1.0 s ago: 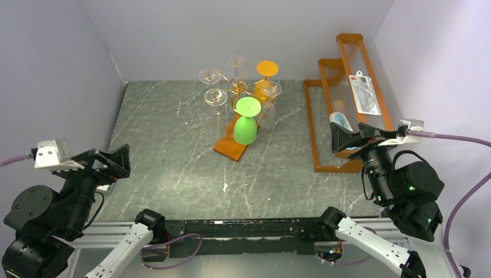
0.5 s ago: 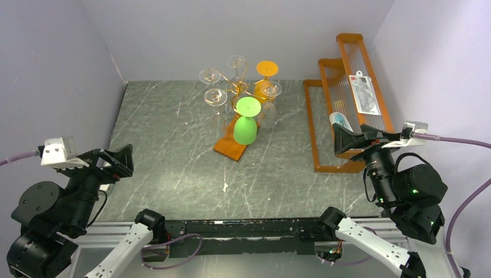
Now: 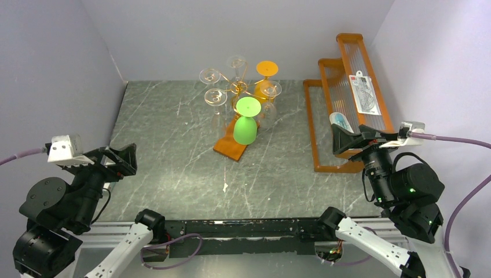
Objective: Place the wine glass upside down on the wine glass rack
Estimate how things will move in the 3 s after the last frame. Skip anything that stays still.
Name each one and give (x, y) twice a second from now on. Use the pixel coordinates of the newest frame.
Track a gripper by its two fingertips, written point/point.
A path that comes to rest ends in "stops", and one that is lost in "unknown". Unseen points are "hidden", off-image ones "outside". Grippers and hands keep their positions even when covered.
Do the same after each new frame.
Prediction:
robot's right gripper: (334, 123)/(360, 123) (331, 123)/(358, 124) (329, 124)/(355, 124) (327, 125)/(353, 124) stops

